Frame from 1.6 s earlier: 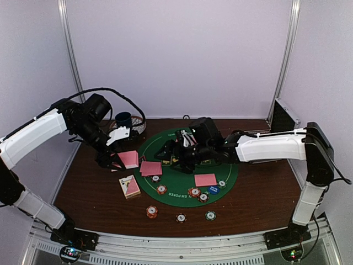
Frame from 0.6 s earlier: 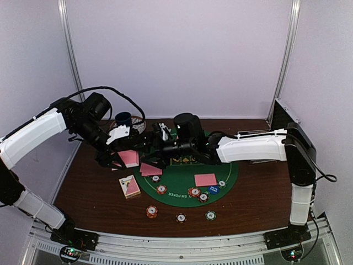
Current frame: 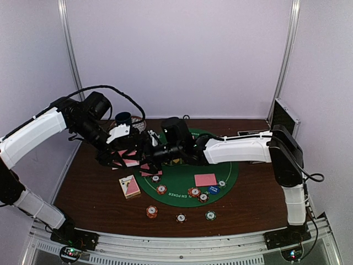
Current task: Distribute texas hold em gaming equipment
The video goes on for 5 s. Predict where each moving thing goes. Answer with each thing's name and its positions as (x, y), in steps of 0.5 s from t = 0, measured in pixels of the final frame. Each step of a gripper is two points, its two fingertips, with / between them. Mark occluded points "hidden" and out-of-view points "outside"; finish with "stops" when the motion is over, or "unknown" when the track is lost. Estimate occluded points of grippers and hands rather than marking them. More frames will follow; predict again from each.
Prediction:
red-backed playing card: (128, 157) (130, 156) (131, 156) (137, 157) (165, 163) (193, 169) (209, 177) (211, 180) stops
robot's right gripper: (122, 157)/(134, 168) (130, 157)/(138, 166) (136, 154)/(143, 162) (139, 155)/(141, 157) (157, 154)/(157, 154) (203, 163)/(203, 163) (214, 175)/(214, 175) (217, 175)/(223, 178) (198, 157)/(215, 164) (154, 156)/(167, 168) (144, 147)/(153, 162)

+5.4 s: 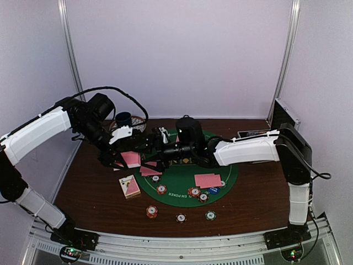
deck of red-backed cards: (129, 160) (129, 160) (129, 160) (129, 160) (129, 160) (129, 160) (128, 160) (127, 162) (121, 165) (119, 166) (116, 166)
red-backed card with black pips: (129, 157) (130, 157) (132, 157) (133, 157) (133, 157) (133, 157) (137, 154) (161, 145) (183, 147) hidden hidden
red-backed card with red pips: hidden hidden hidden hidden hidden hidden hidden (127, 160) (122, 163) (119, 164) (117, 164)
robot's left gripper: (128, 155)/(127, 168) (128, 154)/(127, 168) (128, 155)/(127, 168) (128, 155)/(127, 168) (128, 155)/(127, 168) (128, 155)/(127, 168) (128, 155)/(127, 168) (126, 158)/(125, 171) (121, 160)/(120, 173) (117, 160)/(117, 174) (115, 161)/(115, 174)
robot's right gripper: (131, 150)/(140, 164) (125, 155)/(134, 168) (132, 155)/(139, 167) (137, 151)/(142, 161) (140, 151)/(142, 155) (139, 151)/(141, 157) (140, 155)/(140, 156) (168, 142)/(168, 142) (186, 144)/(187, 144) (184, 139)/(184, 139) (175, 143)/(175, 143)

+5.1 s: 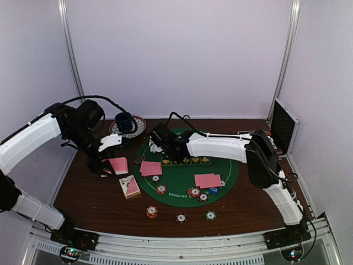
red-backed card with red pips: (116, 165) (116, 165) (115, 166) (115, 166) (115, 165) (116, 164) (117, 162) (119, 160) stops
robot's right gripper: (174, 145)/(174, 145) (173, 153)/(173, 153) (174, 164)/(174, 157) (173, 161)/(176, 140) (183, 128)/(201, 112) (166, 140)/(185, 145) (137, 153)/(153, 166) (121, 158)/(134, 173) (117, 159)/(128, 174) (120, 157)/(129, 173) (115, 157)/(123, 172)

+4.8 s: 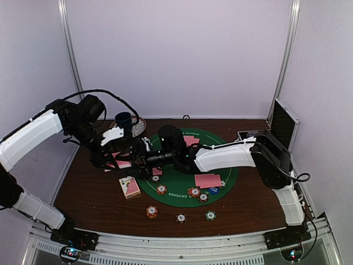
red-backed card with red pips: (120, 158) (120, 158) (122, 157) (123, 157) (123, 157) (124, 157) (125, 157) (125, 157) (127, 155) (134, 150) hidden
robot's right gripper: (117, 157)/(125, 173) (115, 158)/(123, 172) (126, 156)/(134, 169) (119, 149)/(127, 162) (116, 158)/(124, 170) (124, 157)/(132, 168) (128, 155)/(134, 163) (133, 157)/(135, 160) (132, 154)/(133, 156) (137, 153)/(137, 153) (171, 135)/(171, 135)

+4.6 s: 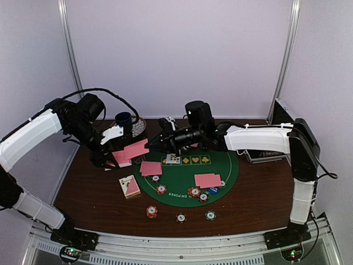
deck of red-backed cards: (119, 160) (118, 159) (117, 159) (112, 158) stops
red-backed card with red pips: (136, 149) hidden hidden hidden hidden hidden (178, 158) stops
red-backed playing card: (120, 157) (119, 157) (118, 157) (113, 156) stops
robot's left gripper: (118, 154)/(118, 168) (117, 155)/(118, 168) (116, 154)/(116, 167) (110, 153)/(111, 166) (110, 153)/(111, 166) (111, 154)/(112, 167) stops
robot's right gripper: (146, 147)/(146, 147) (177, 132)/(177, 132) (186, 147)/(186, 147) (183, 151)/(183, 151) (179, 156)/(179, 156) (179, 168)/(181, 153) (180, 142)/(194, 124) (185, 125)/(206, 123) (154, 140)/(172, 149) (133, 146)/(148, 160) (123, 148)/(137, 163)

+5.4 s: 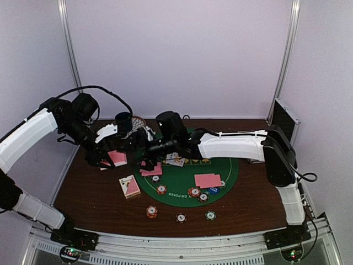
red-backed playing card: (115, 157) (115, 157) (116, 156) (121, 156) (123, 156) (124, 156) (123, 155) (128, 151) (150, 139) (174, 131) hidden
robot's right gripper: (117, 151)/(130, 166) (106, 151)/(118, 167) (109, 158)/(119, 172) (118, 156)/(128, 170) (120, 154)/(130, 168) (122, 149)/(130, 160) (128, 151)/(131, 156) (130, 154)/(130, 154) (152, 139)/(152, 139) (188, 136)/(188, 136) (193, 145)/(193, 144)

